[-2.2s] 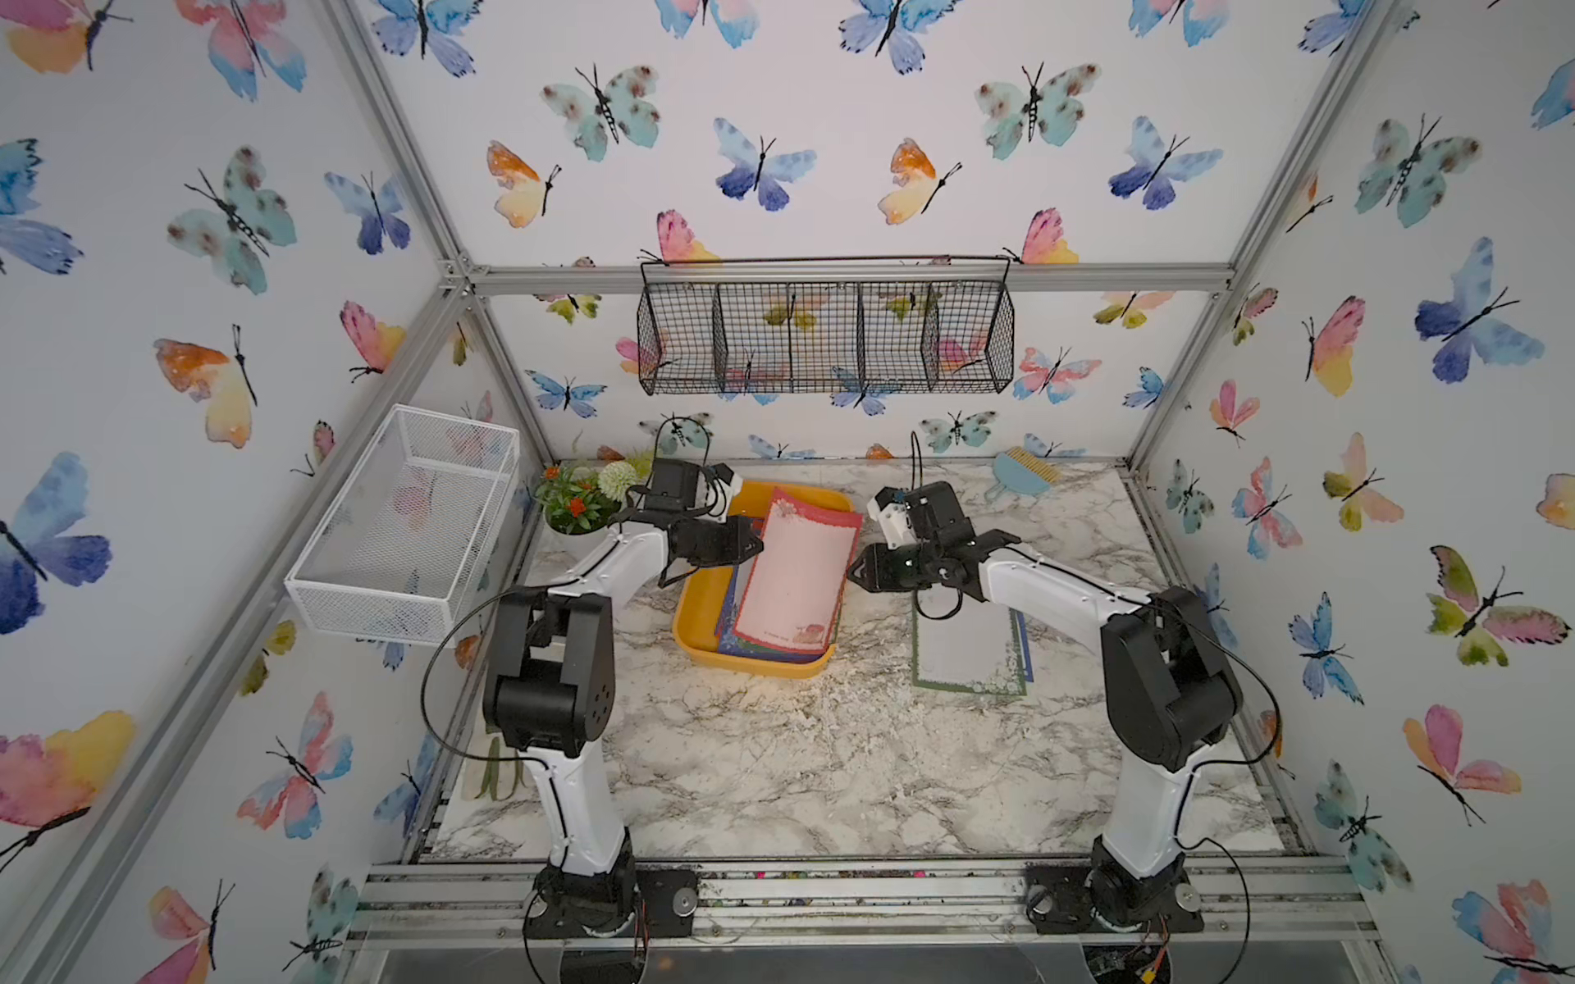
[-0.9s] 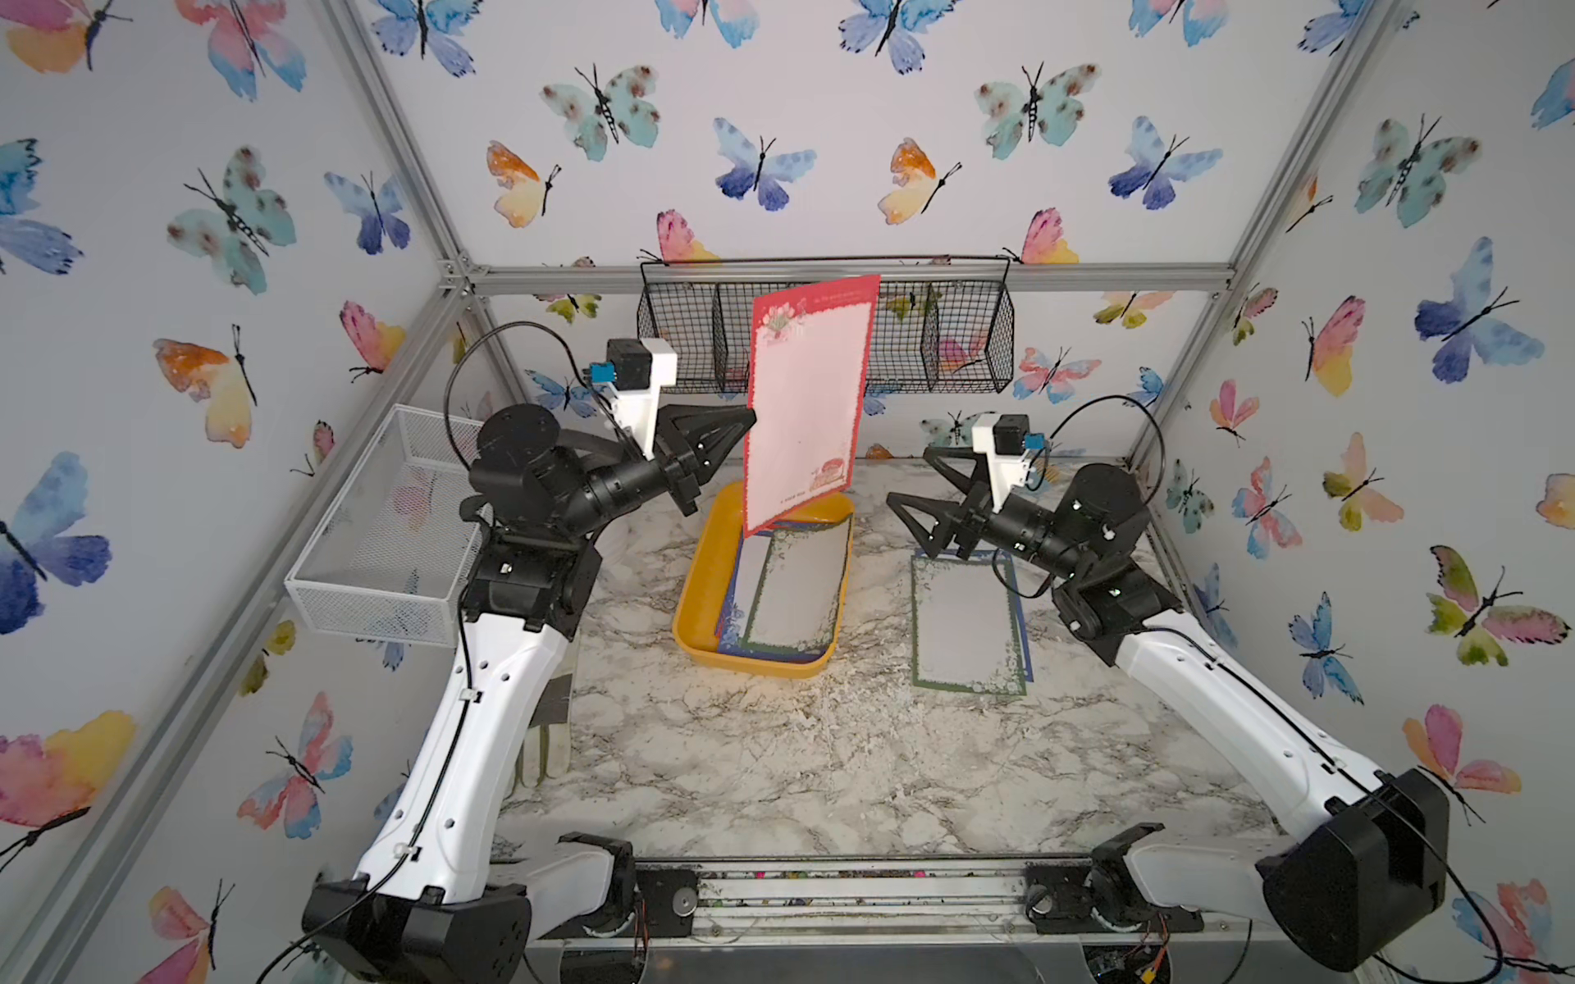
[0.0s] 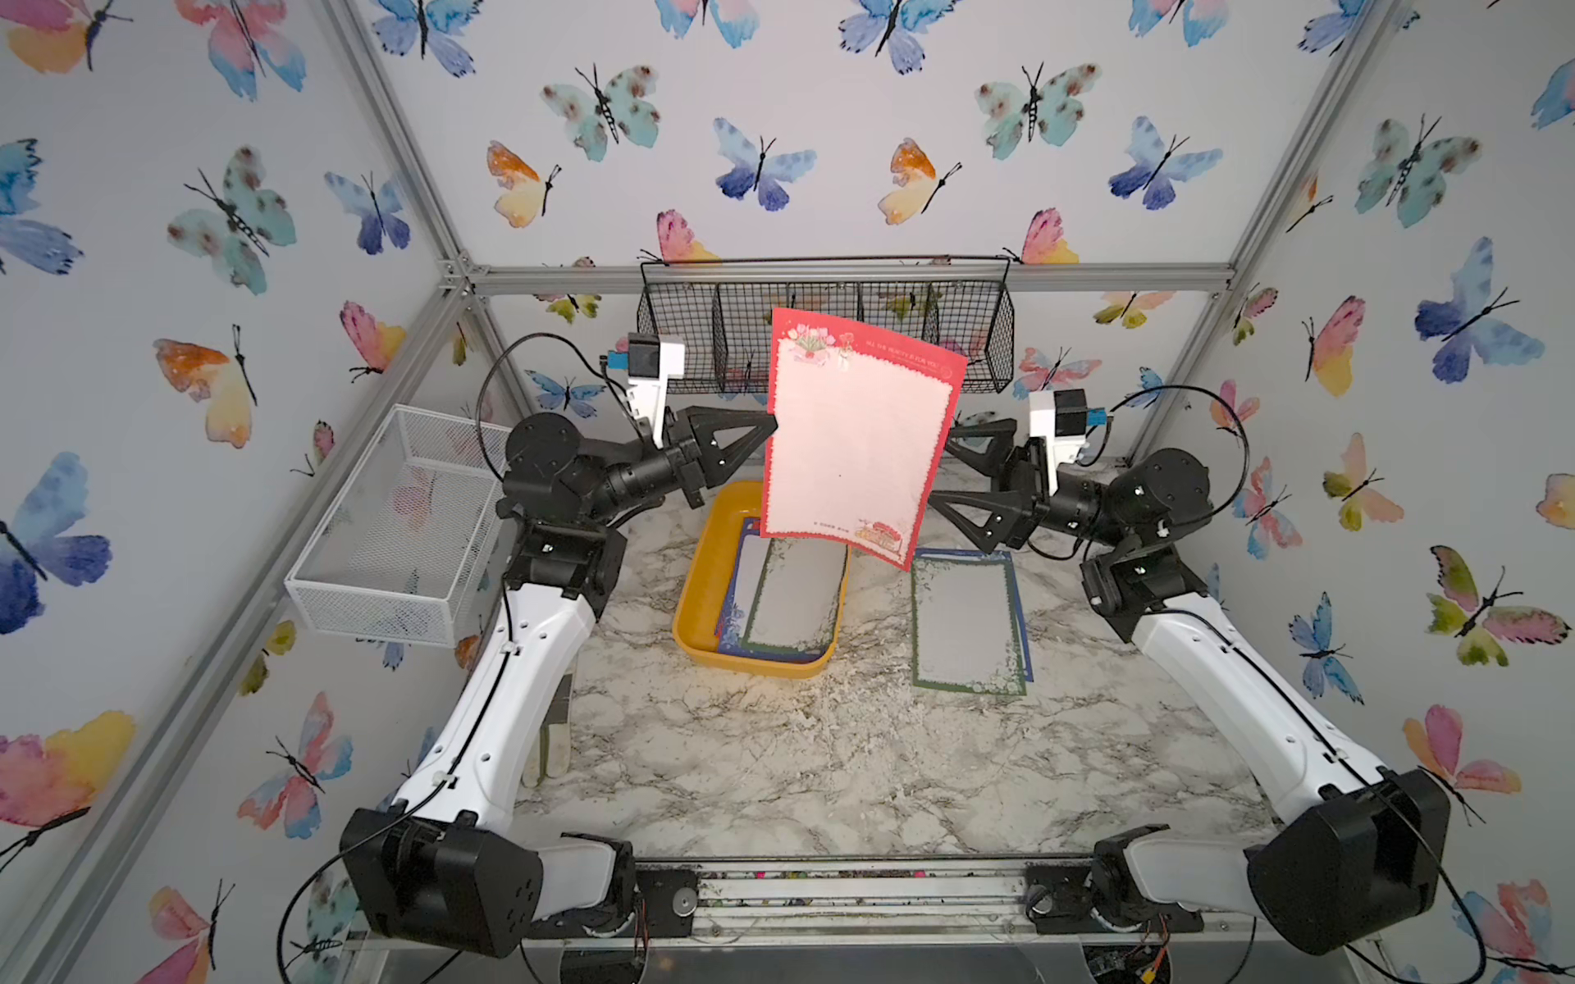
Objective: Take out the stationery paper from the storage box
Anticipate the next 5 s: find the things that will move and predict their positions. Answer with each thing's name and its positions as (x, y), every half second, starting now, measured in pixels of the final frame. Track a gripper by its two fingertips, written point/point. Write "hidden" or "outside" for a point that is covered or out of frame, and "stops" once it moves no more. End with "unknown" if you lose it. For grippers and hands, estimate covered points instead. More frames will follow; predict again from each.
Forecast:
red-bordered stationery sheet: (856, 435) (859, 424) (859, 433) (869, 468) (923, 585) (956, 619) (962, 627) stops
robot's left gripper: (771, 416)/(771, 417) (772, 418)/(772, 419) (780, 425)/(780, 426) (774, 446)/(791, 458) (753, 466)/(780, 471) (745, 467)/(773, 473) (744, 469)/(773, 474) (743, 478)/(773, 480) (731, 483)/(765, 482) (735, 526)/(770, 523) (740, 560)/(772, 555)
robot's right gripper: (931, 494)/(935, 438) (931, 488)/(931, 436) (902, 473)/(901, 450) (912, 482)/(912, 481) (956, 590)/(956, 590) (981, 617)/(982, 618) (989, 624)/(991, 624) (993, 621)/(994, 622) (999, 611)/(1027, 624) (960, 566)/(990, 571) (842, 572)/(864, 574)

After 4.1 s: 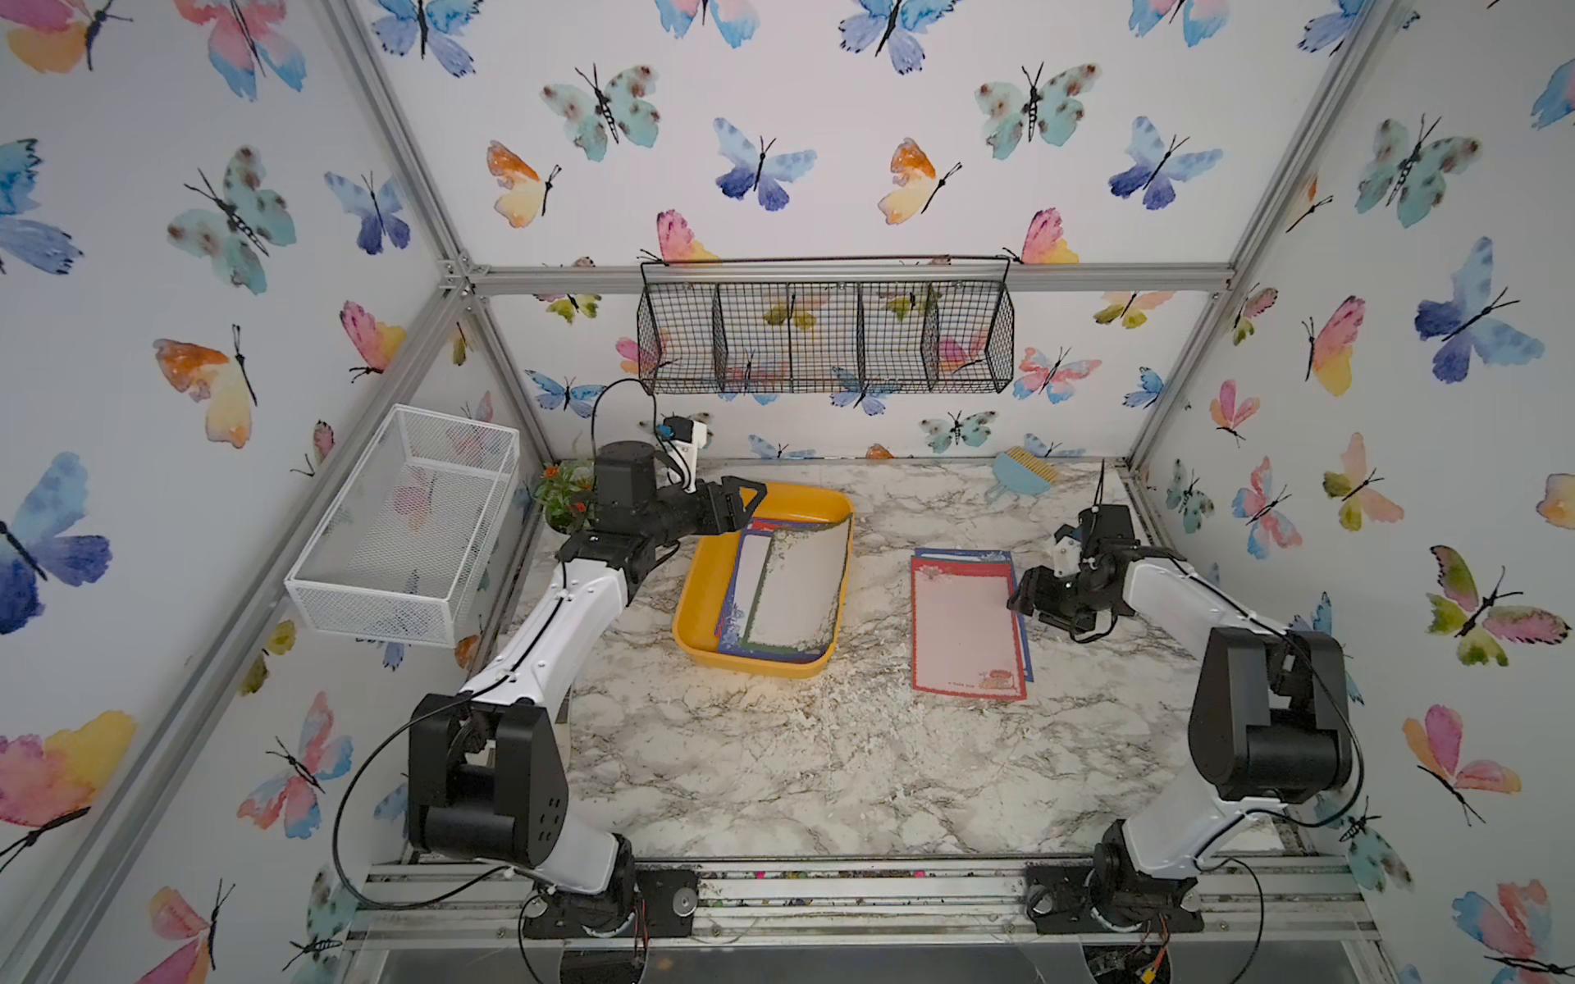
green-bordered stationery sheet: (795, 585) (795, 585) (795, 585) (795, 585) (787, 589) (789, 591) (792, 592) (783, 534) (816, 459) (879, 402) (878, 422)
robot's left gripper: (727, 490)/(763, 489) (738, 540)/(772, 535) (744, 565)/(772, 560) (748, 578)/(776, 571) (752, 577)/(776, 571) (759, 579)/(770, 575) (764, 584)/(773, 579) (760, 538)/(761, 538) (769, 425)/(771, 426) (796, 408)/(796, 410) (802, 428)/(802, 429)
robot's right gripper: (1010, 605)/(1040, 617) (911, 567)/(939, 570) (836, 572)/(857, 574) (829, 570)/(845, 573) (820, 569)/(834, 572) (822, 566)/(836, 568) (826, 563)/(841, 565) (840, 515)/(859, 516) (898, 472)/(940, 456) (913, 460)/(952, 422) (913, 452)/(920, 433)

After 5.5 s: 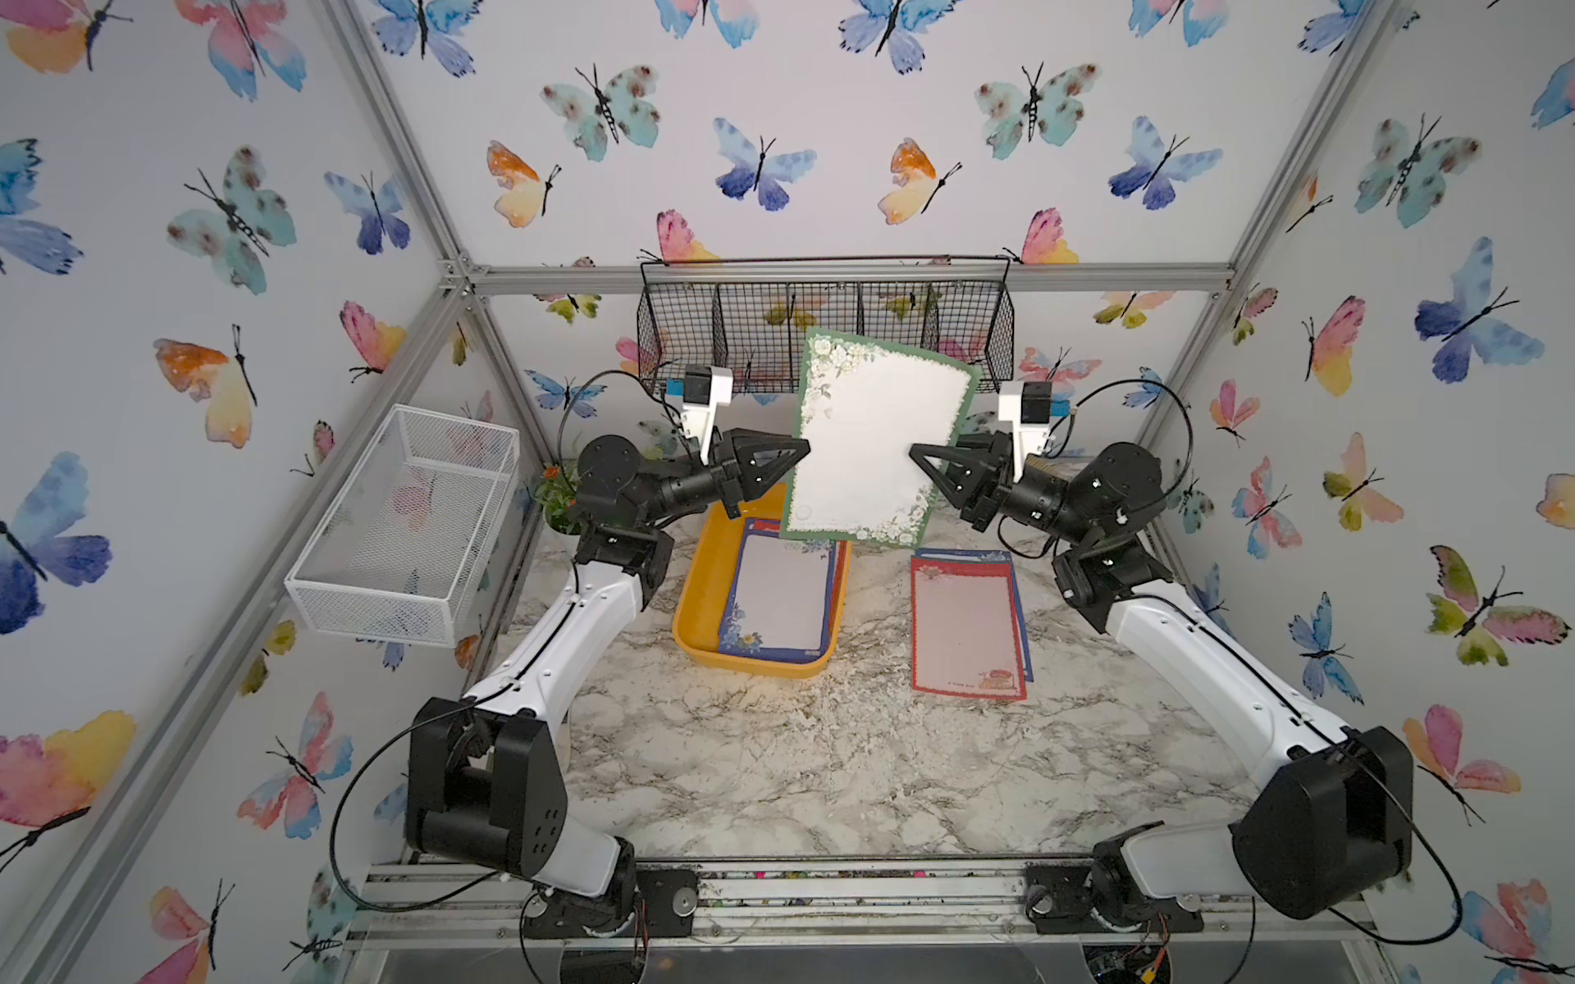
green-bordered stationery sheet: (876, 438) (876, 435) (875, 438) (880, 470) (892, 530) (918, 572) (946, 608) (956, 623) (962, 630) stops
robot's left gripper: (804, 441)/(805, 442) (802, 442)/(803, 443) (800, 447)/(800, 448) (791, 437)/(804, 457) (742, 442)/(781, 465) (720, 447)/(766, 469) (719, 448)/(765, 470) (720, 449)/(766, 471) (721, 450)/(767, 471) (722, 451)/(767, 472) (732, 468)/(776, 483)
robot's right gripper: (913, 449)/(916, 442) (913, 456)/(919, 440) (912, 448)/(913, 446) (916, 463)/(916, 462) (926, 524)/(927, 524) (949, 562)/(950, 562) (969, 593)/(970, 593) (979, 608)/(980, 609) (991, 620)/(992, 621) (995, 622)/(997, 622) (994, 605)/(1021, 616)

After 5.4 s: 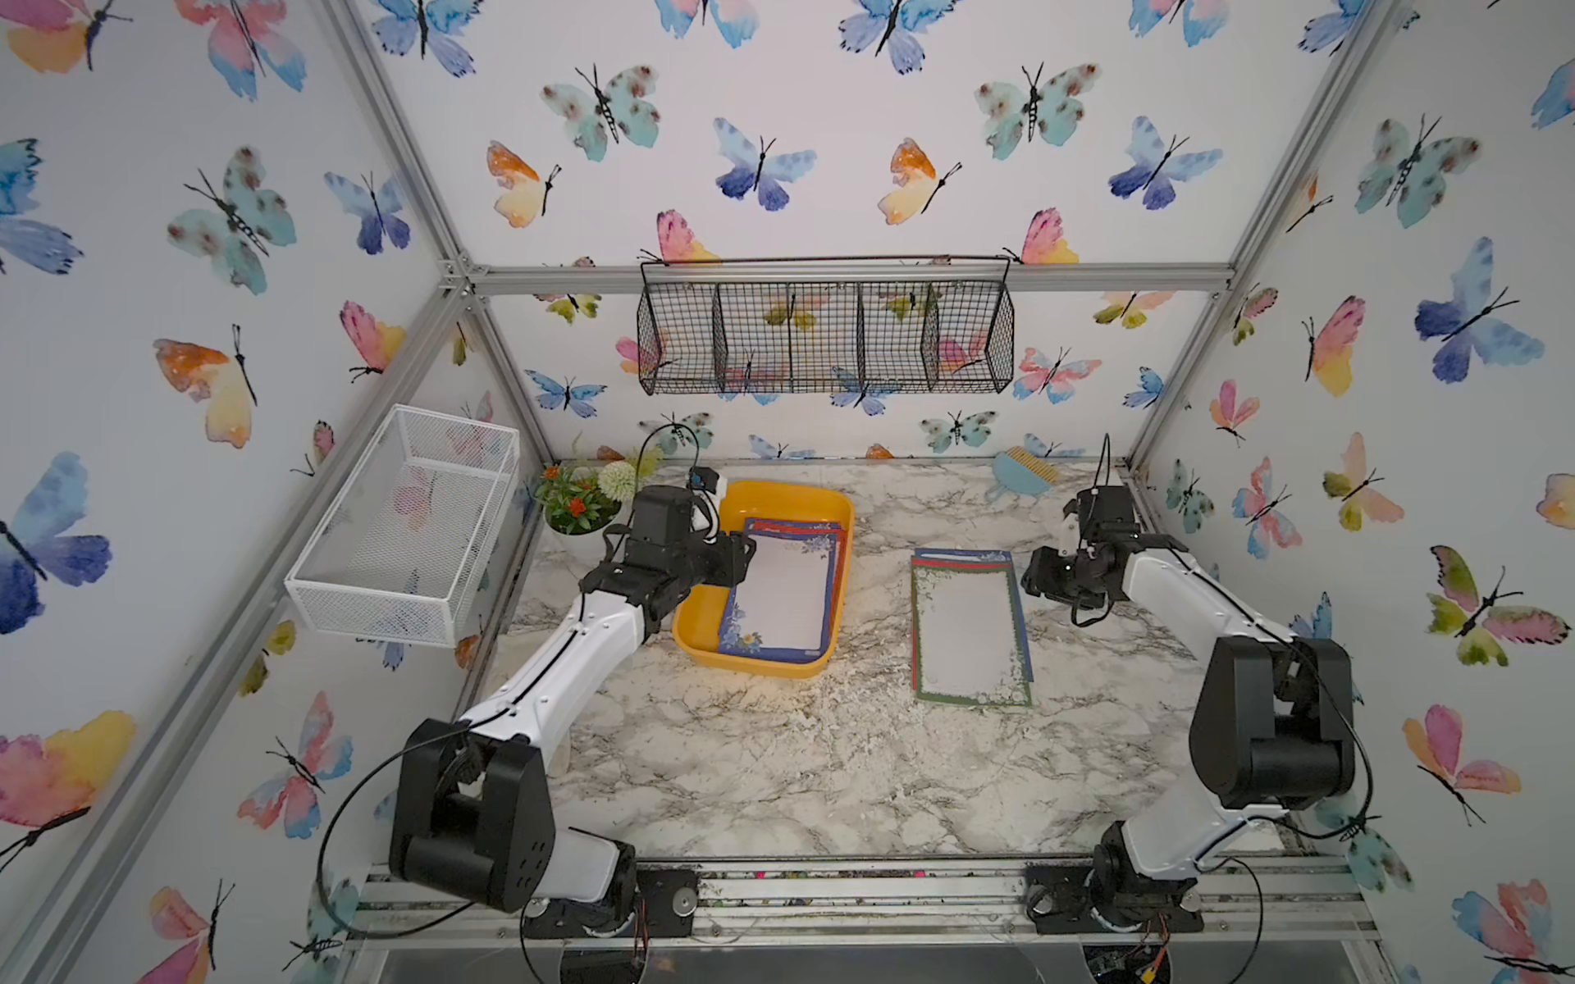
blue-bordered stationery sheet: (778, 593) (778, 593) (778, 600) (784, 633) (787, 650) stops
yellow storage box: (765, 581) (765, 581) (768, 583) (774, 614) (774, 633) stops
robot's left gripper: (727, 543)/(755, 547) (765, 607)/(778, 608) (795, 661)/(807, 662) (812, 710)/(823, 713) (837, 719)/(850, 722) (754, 632)/(780, 630) (723, 630)/(752, 624) (729, 630)/(758, 625) stops
robot's right gripper: (1021, 582)/(1051, 591) (959, 596)/(985, 599) (882, 620)/(901, 621) (871, 618)/(890, 619) (860, 622)/(878, 624) (865, 609)/(884, 610) (859, 615)/(877, 616) stops

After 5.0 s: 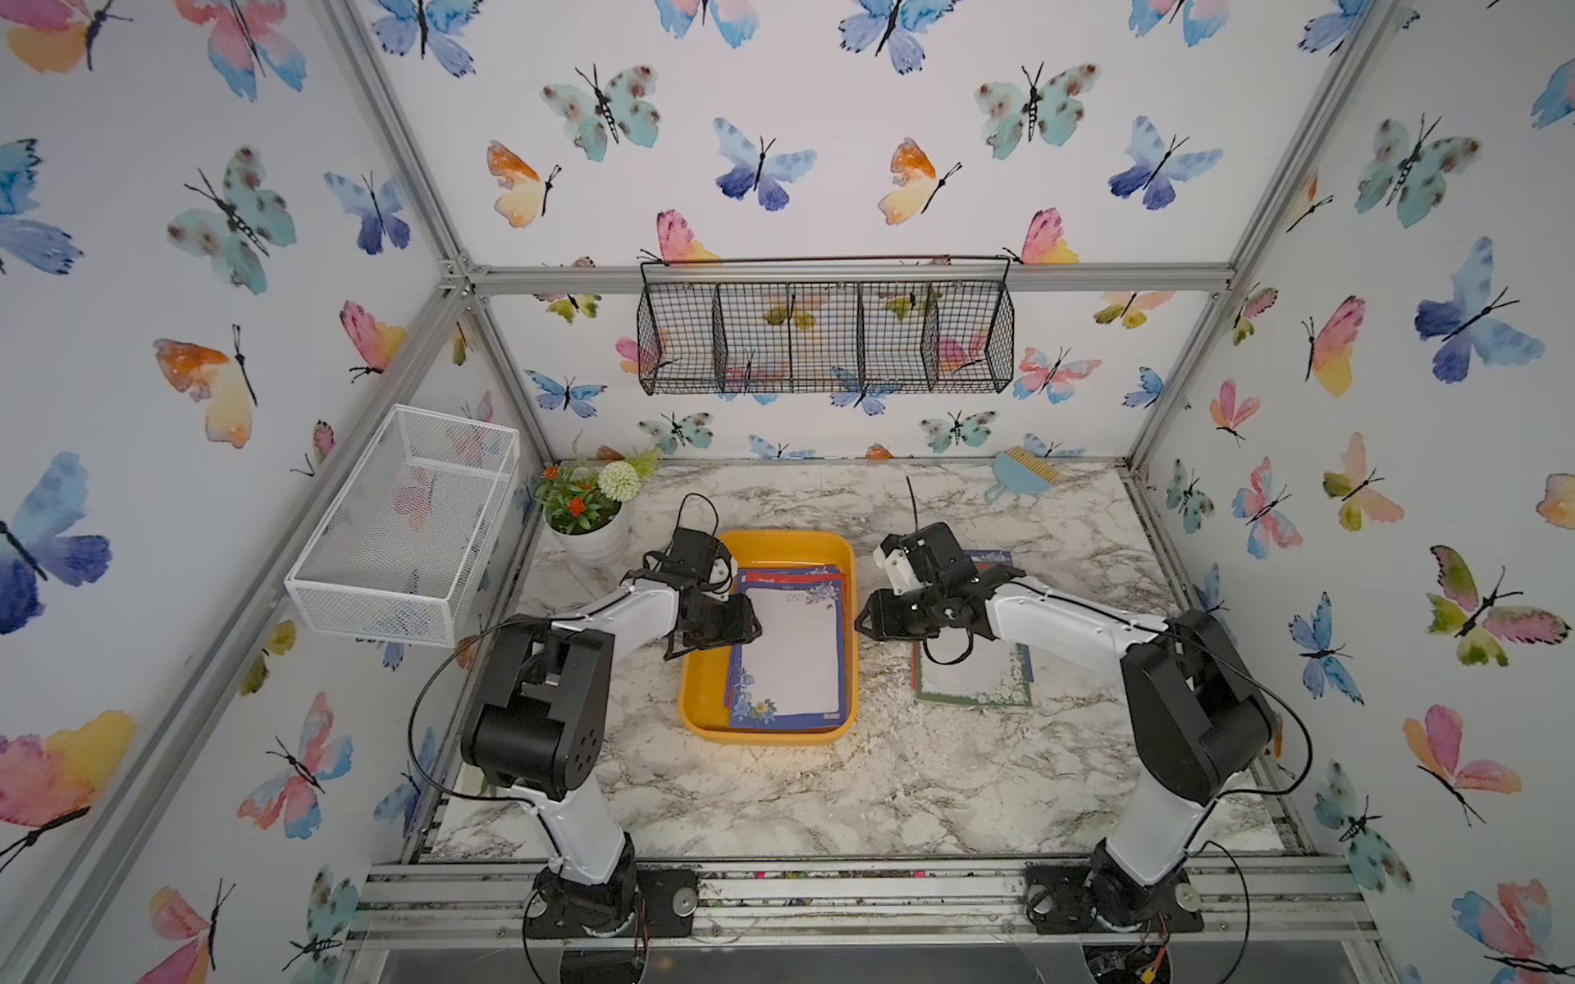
blue-bordered stationery sheet: (787, 654) (792, 652) (795, 652) (793, 651) (795, 648) (785, 547) (806, 442) (835, 425) (842, 445) (832, 460) (834, 462)
robot's left gripper: (738, 636)/(762, 632) (750, 628)/(770, 624) (757, 625)/(776, 621) (752, 634)/(770, 628) (762, 634)/(764, 634) (762, 540)/(763, 541) (771, 438)/(773, 439) (781, 431)/(782, 432) (783, 446)/(783, 448) (781, 462)/(781, 463) (780, 459)/(780, 461)
robot's right gripper: (856, 626)/(873, 627) (853, 625)/(871, 626) (846, 630)/(861, 631) (845, 630)/(860, 632) (846, 631)/(861, 633) (862, 574)/(888, 571) (893, 521)/(936, 498) (893, 505)/(938, 458) (899, 460)/(925, 413) (873, 472)/(875, 448) (871, 474)/(871, 459)

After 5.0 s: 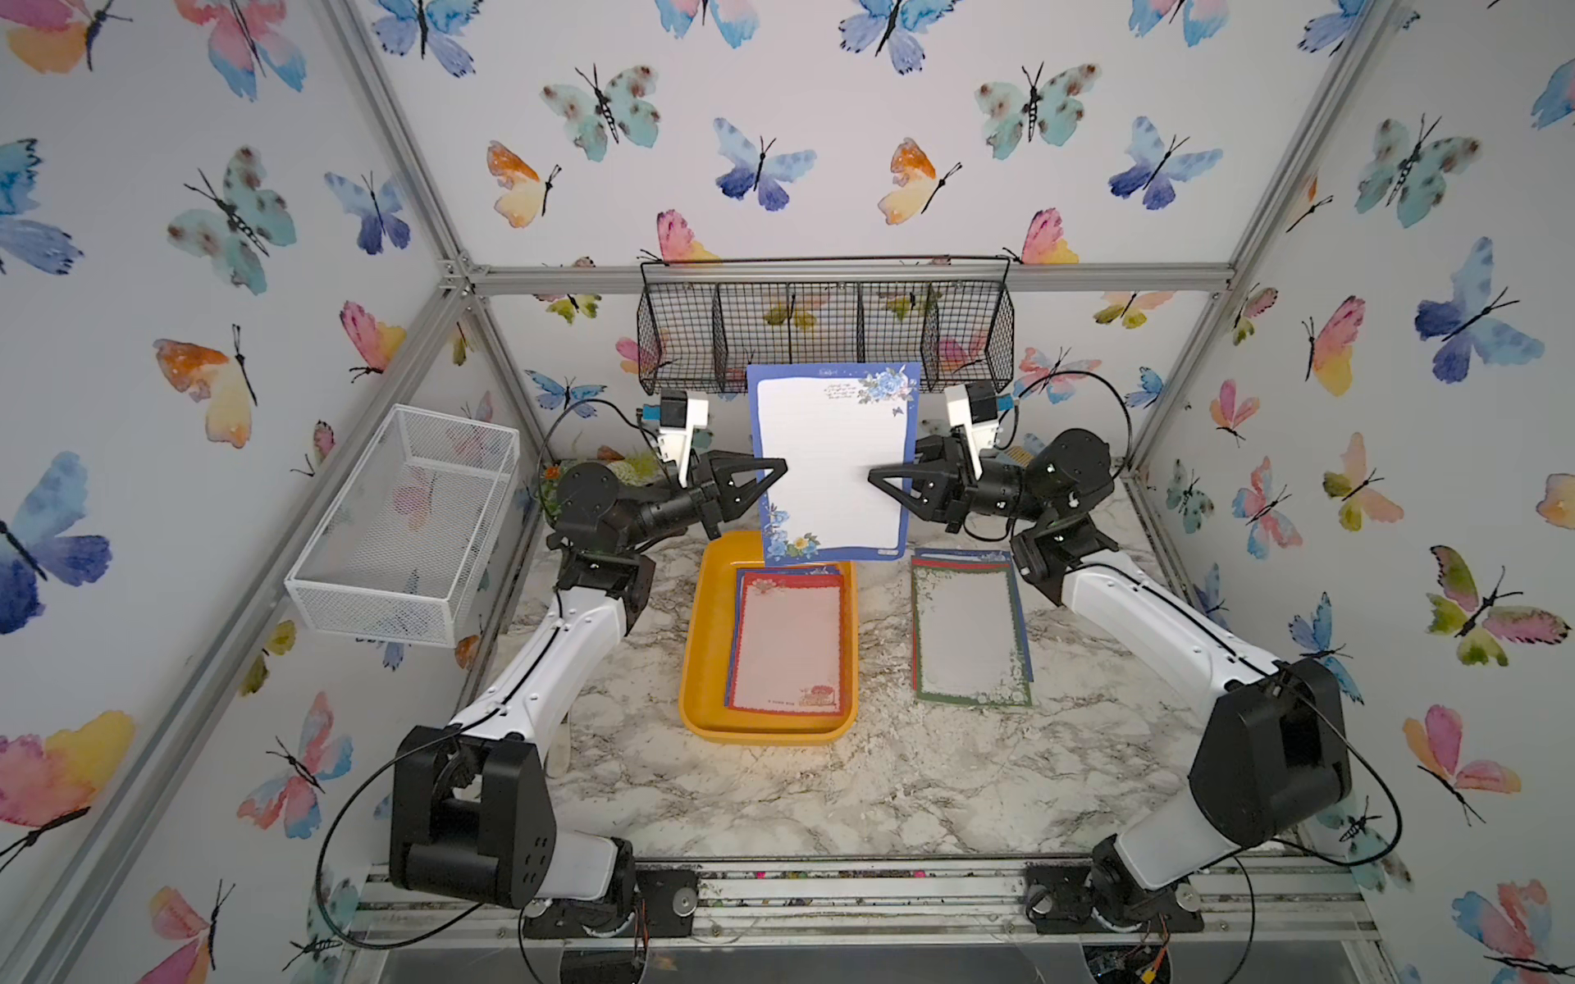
blue-bordered stationery sheet: (834, 462) (838, 461) (854, 480) (881, 518) (920, 576) (937, 599) (943, 608) (947, 619) (955, 630) (967, 642) (972, 648)
robot's left gripper: (780, 459)/(780, 461) (784, 462)/(785, 463) (775, 450)/(790, 469) (744, 436)/(775, 451) (735, 441)/(769, 455) (715, 443)/(754, 455) (680, 455)/(725, 463) stops
robot's right gripper: (871, 474)/(871, 459) (868, 468)/(868, 466) (885, 481)/(885, 480) (910, 518)/(910, 517) (941, 575)/(942, 574) (945, 592)/(946, 592) (942, 627)/(942, 627) (952, 605)/(953, 605) (967, 619)/(968, 620) (985, 635)/(986, 636) (991, 640)/(992, 641)

